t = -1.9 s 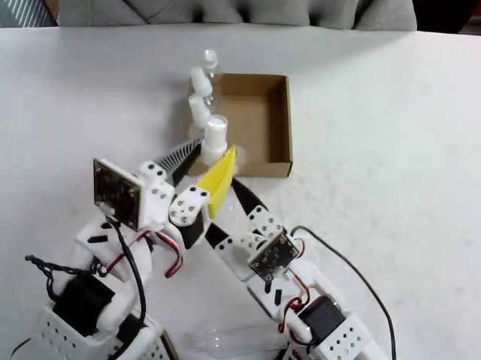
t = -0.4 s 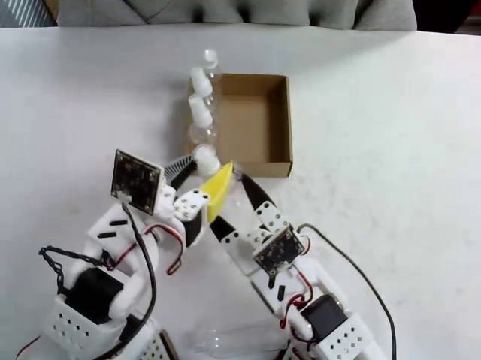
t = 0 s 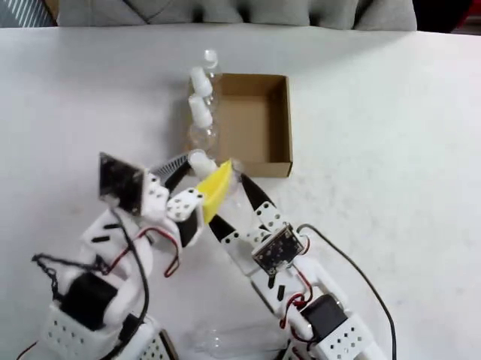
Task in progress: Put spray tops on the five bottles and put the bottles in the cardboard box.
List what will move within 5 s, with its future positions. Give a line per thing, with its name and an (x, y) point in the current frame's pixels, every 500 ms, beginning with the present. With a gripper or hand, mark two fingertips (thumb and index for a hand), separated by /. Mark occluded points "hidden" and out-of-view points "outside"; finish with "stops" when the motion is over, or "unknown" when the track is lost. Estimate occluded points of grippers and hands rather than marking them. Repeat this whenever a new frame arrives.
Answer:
white spray top: (204, 166) (204, 169) (204, 169) (205, 170) (207, 170) (214, 168) (211, 170) (212, 169) (230, 160) (280, 139) (308, 124)
clear plastic bottle: (234, 202) (234, 202) (234, 202) (234, 202) (234, 202) (233, 202) (232, 202) (233, 201) (244, 192) (271, 172) (272, 152)
left gripper: (192, 152)/(231, 159) (168, 144)/(201, 152) (140, 127)/(165, 129) (148, 125)/(153, 126) (179, 139)/(184, 140) (192, 147)/(196, 148) (184, 140)/(188, 140) (170, 126)/(174, 127) (179, 138)/(184, 140) (216, 175)/(219, 177) (241, 195)/(244, 198)
right gripper: (200, 197)/(232, 170) (200, 197)/(232, 170) (200, 197)/(232, 170) (200, 197)/(232, 170) (200, 197)/(232, 170) (202, 196)/(233, 169) (201, 196)/(232, 170) (202, 195)/(234, 169) (216, 186)/(249, 163) (253, 160)/(290, 149) (266, 139)/(311, 136)

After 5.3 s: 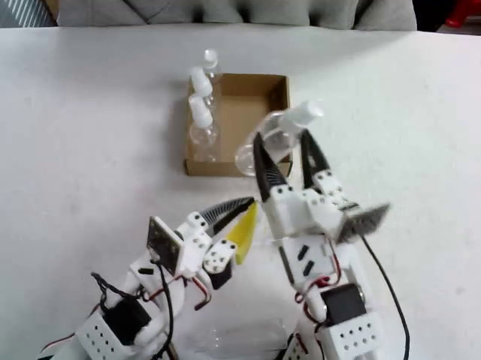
white spray top: (302, 117) (243, 112) (261, 140) (292, 100) (298, 80) (289, 60) (282, 56) (279, 57) (276, 56) (276, 55) hidden
clear plastic bottle: (265, 145) (226, 160) (231, 169) (268, 131) (279, 110) (274, 89) (270, 85) stops
left gripper: (253, 198)/(256, 202) (244, 196)/(248, 200) (244, 196)/(248, 200) (190, 189)/(194, 191) (146, 197)/(151, 197) (138, 198)/(143, 199) stops
right gripper: (258, 133)/(305, 129) (210, 148)/(249, 133) (219, 161)/(264, 148) (257, 118)/(298, 112) (269, 95)/(304, 92) (263, 77)/(296, 75) (259, 74)/(292, 73) (258, 77)/(290, 74) stops
human hand: outside outside outside outside outside outside (298, 355)/(310, 348) (296, 355)/(305, 346) (291, 356)/(302, 347) (291, 357)/(300, 349) (291, 352)/(299, 339)

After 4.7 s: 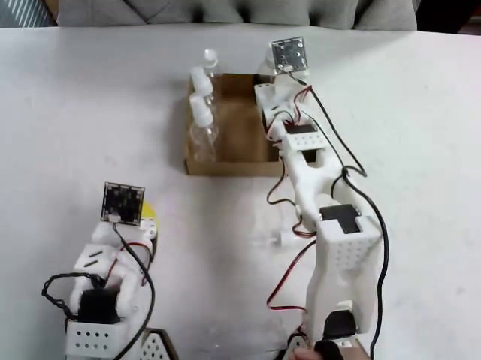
left gripper: (138, 198)/(143, 199) (138, 198)/(143, 199) (138, 198)/(143, 199) (138, 198)/(143, 199) (138, 198)/(143, 199) (138, 198)/(143, 199) (138, 198)/(143, 199) (138, 198)/(143, 199) (138, 198)/(143, 200) (129, 193)/(134, 194) (121, 191)/(125, 191)
right gripper: (256, 74)/(289, 72) (256, 79)/(289, 76) (257, 89)/(302, 84) (257, 92)/(316, 85) (259, 96)/(318, 88) (261, 93)/(322, 86) (266, 133)/(312, 125) (270, 174)/(302, 163) (275, 214)/(292, 202) (240, 281)/(246, 272) (256, 284)/(259, 278)
human hand: (293, 357)/(299, 349) (289, 349)/(299, 333) (298, 349)/(295, 329) (301, 348)/(298, 327) (298, 356)/(299, 340) outside outside outside outside outside outside

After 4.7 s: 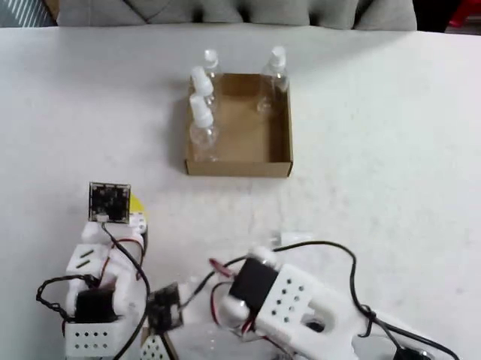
left gripper: (125, 191)/(130, 192) (117, 191)/(122, 191) (109, 190)/(114, 190) (112, 197)/(117, 198) (144, 214)/(148, 216) (186, 247)/(188, 250) (207, 279)/(206, 292) (240, 311)/(237, 317) (253, 317)/(251, 322) (260, 329)/(259, 337) (268, 342)/(266, 352)
right gripper: (225, 308)/(227, 300) (276, 268)/(280, 263) (327, 228)/(333, 226) (349, 219)/(355, 220) (357, 220)/(363, 221) (359, 221)/(365, 222) (364, 220)/(370, 221) (380, 223)/(385, 227) (393, 211)/(398, 214) stops

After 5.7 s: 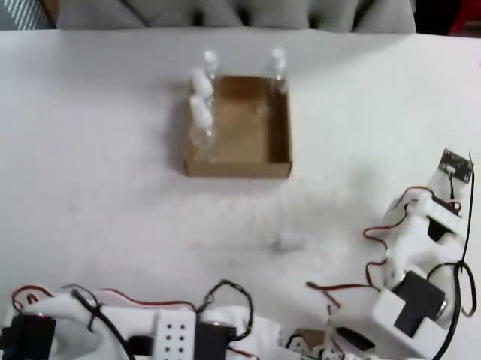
left gripper: (266, 344)/(265, 354) (262, 324)/(262, 334) (231, 267)/(233, 274) (159, 200)/(164, 203) (76, 195)/(81, 195) (25, 201)/(29, 199) outside outside outside outside outside
right gripper: (392, 209)/(397, 211) (393, 206)/(398, 209) (395, 194)/(400, 197) (369, 176)/(375, 177) (284, 199)/(290, 197) (209, 269)/(212, 264) (181, 333)/(182, 327) (171, 355)/(172, 350) outside outside outside

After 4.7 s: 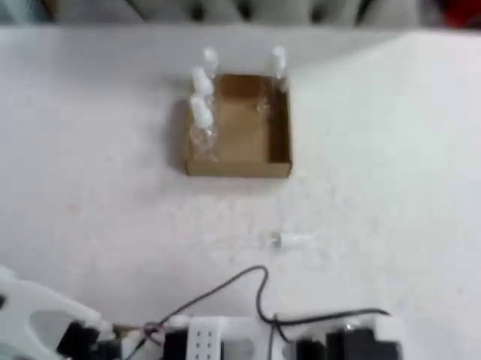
left gripper: outside outside outside outside (36, 100)/(41, 98) (75, 106)/(81, 106) (111, 116)/(116, 118) (142, 152)/(147, 153) (170, 185)/(175, 187) (170, 189)/(175, 191) (170, 193)/(176, 195)
right gripper: outside outside (203, 279)/(205, 273) (270, 227)/(274, 224) (337, 176)/(343, 175) (366, 178)/(372, 179) (388, 181)/(394, 183) (392, 182)/(398, 184) (400, 183)/(406, 186) (396, 190)/(402, 192) (393, 196)/(399, 198)

